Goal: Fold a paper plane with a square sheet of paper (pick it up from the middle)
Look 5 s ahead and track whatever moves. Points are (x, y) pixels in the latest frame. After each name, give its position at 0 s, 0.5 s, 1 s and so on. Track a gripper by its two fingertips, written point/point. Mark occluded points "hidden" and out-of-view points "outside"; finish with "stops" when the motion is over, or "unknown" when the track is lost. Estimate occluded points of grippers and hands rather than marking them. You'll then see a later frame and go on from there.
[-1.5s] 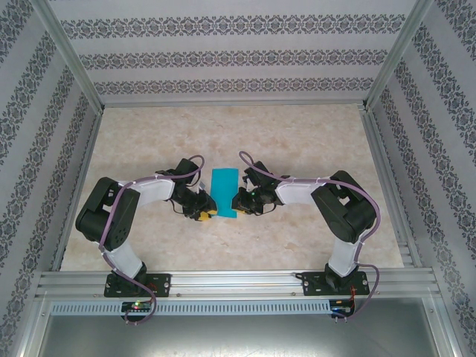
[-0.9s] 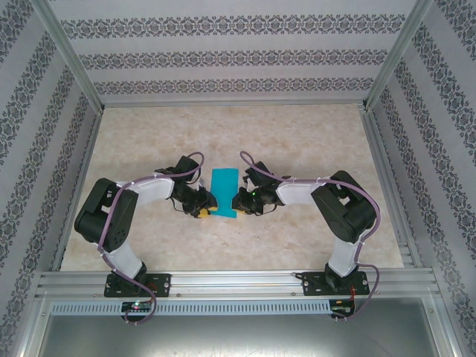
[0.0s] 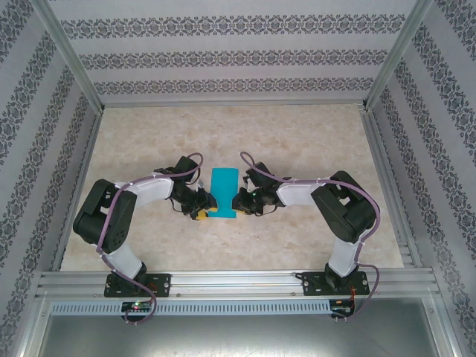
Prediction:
robot's left gripper: (208, 216)/(216, 211) (210, 215)/(217, 210) (219, 206)/(225, 201) (223, 203)/(230, 196) (226, 199)/(234, 191) (227, 199)/(234, 191) (227, 199)/(232, 193) (227, 199)/(232, 193) (226, 199)/(232, 193) (227, 197)/(231, 193) (232, 198)/(235, 195)
robot's right gripper: (233, 209)/(235, 210) (233, 209)/(235, 210) (234, 210)/(235, 210) (236, 209)/(238, 210) (237, 210)/(238, 210) (239, 202)/(242, 204) (237, 192)/(242, 196) (233, 194)/(237, 197) stops

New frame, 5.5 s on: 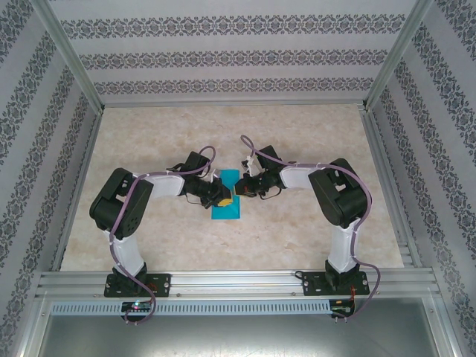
robot's right gripper: (235, 193)/(235, 193) (234, 193)/(234, 193) (236, 194)/(236, 194) (236, 194)/(236, 194) (236, 194)/(236, 194) (236, 194)/(236, 194) (236, 194)/(236, 194) (236, 194)/(236, 194) (236, 193)/(239, 193) (241, 197)/(241, 197) (237, 209)/(241, 209)

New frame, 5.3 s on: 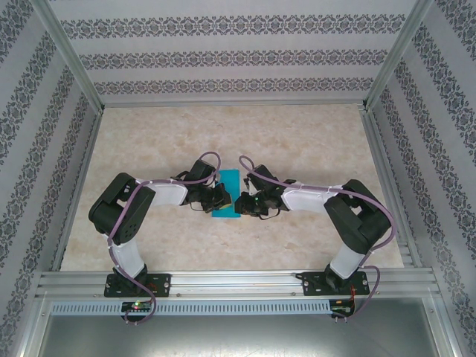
robot's right gripper: (237, 211)/(241, 212) (236, 209)/(239, 210) (237, 210)/(238, 211) (238, 211)/(240, 212) (239, 212)/(239, 212) (242, 208)/(247, 209) (233, 210)/(233, 210) (233, 211)/(233, 211) (237, 214)/(237, 214) (246, 218)/(246, 218) (235, 211)/(235, 211)

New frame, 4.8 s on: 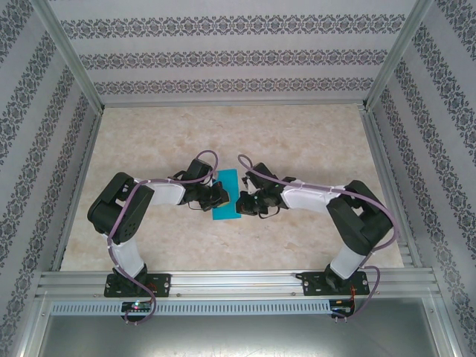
robot's left gripper: (228, 202)/(228, 201) (228, 202)/(229, 201) (231, 203)/(231, 203) (232, 206)/(232, 205) (208, 191)/(209, 190) (214, 187)/(214, 187) (221, 200)/(222, 200) stops
robot's right gripper: (238, 211)/(238, 211) (237, 212)/(237, 212) (237, 212)/(237, 212) (237, 212)/(237, 212) (237, 213)/(237, 213) (235, 209)/(235, 209) (226, 205)/(226, 205) (228, 209)/(228, 209) (227, 206)/(227, 206) (228, 205)/(228, 205) (234, 210)/(234, 210)

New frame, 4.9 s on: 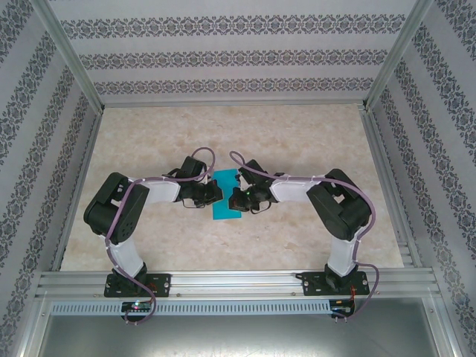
teal paper sheet: (225, 194) (226, 195) (226, 195) (226, 195) (226, 195) (225, 193) (225, 193) (227, 193) (214, 170) (202, 170) (190, 184)
robot's left gripper: (222, 199)/(222, 198) (222, 199)/(223, 199) (205, 183)/(221, 175) (202, 189)/(220, 179) (209, 193)/(225, 182) (215, 198)/(226, 188) (219, 198)/(226, 191) (225, 193)/(227, 191) (218, 174)/(219, 173) (186, 167)/(188, 167) (201, 186)/(203, 188)
robot's right gripper: (231, 208)/(231, 208) (247, 219)/(247, 219) (241, 190)/(249, 193) (231, 191)/(237, 193) (232, 193)/(232, 193) (236, 190)/(236, 190) (236, 189)/(236, 189) (239, 178)/(249, 182) (263, 162)/(279, 169) (273, 163)/(295, 172) (278, 166)/(300, 175)

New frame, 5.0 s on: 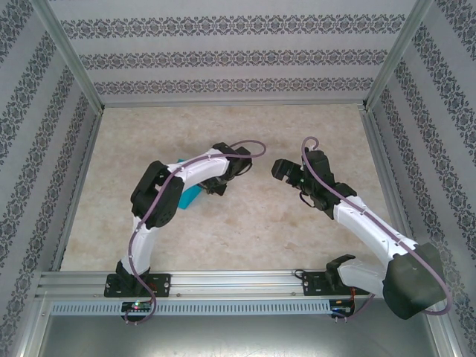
teal paper sheet: (190, 184) (198, 191) (203, 191) (207, 192) (208, 191) (209, 191) (212, 187) (222, 188) (224, 191) stops
robot's left gripper: (201, 186)/(204, 188) (216, 195)/(228, 198) (221, 196)/(231, 196) (225, 197)/(225, 197) (215, 191)/(222, 190) (185, 199)/(204, 191) (197, 198)/(213, 190) (214, 190)/(226, 181) (221, 176)/(232, 168) (192, 178)/(207, 166) (175, 189)/(193, 174)
robot's right gripper: (278, 166)/(300, 175) (278, 169)/(300, 178) (266, 176)/(278, 181) (234, 186)/(235, 187) (235, 193)/(236, 194) (235, 193)/(236, 193) (234, 193)/(235, 193) (235, 191)/(236, 191) (253, 174)/(254, 175) (225, 174)/(227, 175) (212, 196)/(213, 196)

